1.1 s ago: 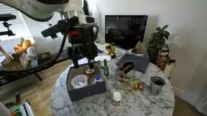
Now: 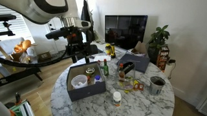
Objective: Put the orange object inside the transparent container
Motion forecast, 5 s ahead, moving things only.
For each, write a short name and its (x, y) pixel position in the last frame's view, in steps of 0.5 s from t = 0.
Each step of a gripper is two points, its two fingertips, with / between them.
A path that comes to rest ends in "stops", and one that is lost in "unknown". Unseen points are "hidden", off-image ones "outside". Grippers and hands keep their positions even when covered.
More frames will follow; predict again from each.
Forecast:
small orange packet: (88, 79) (88, 79) (88, 79) (88, 79) (88, 79) (88, 79) (88, 79) (88, 78) (87, 76) (83, 70) (76, 64)
gripper: (88, 63)/(76, 63) (83, 60)/(74, 60) (83, 60)/(74, 61) (85, 68)/(79, 67) (86, 70)/(81, 69) (88, 77)/(82, 73) (88, 79)/(82, 76) (91, 79)/(85, 76) (89, 81)/(86, 79) (86, 69)/(83, 67) (77, 63)/(74, 62)

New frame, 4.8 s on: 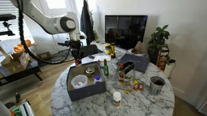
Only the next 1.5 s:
small orange packet: (78, 63) (74, 66) (76, 73) (78, 81)
gripper: (81, 64)/(78, 63) (77, 66)/(74, 65) (79, 69)/(75, 66) (78, 65)/(73, 60)

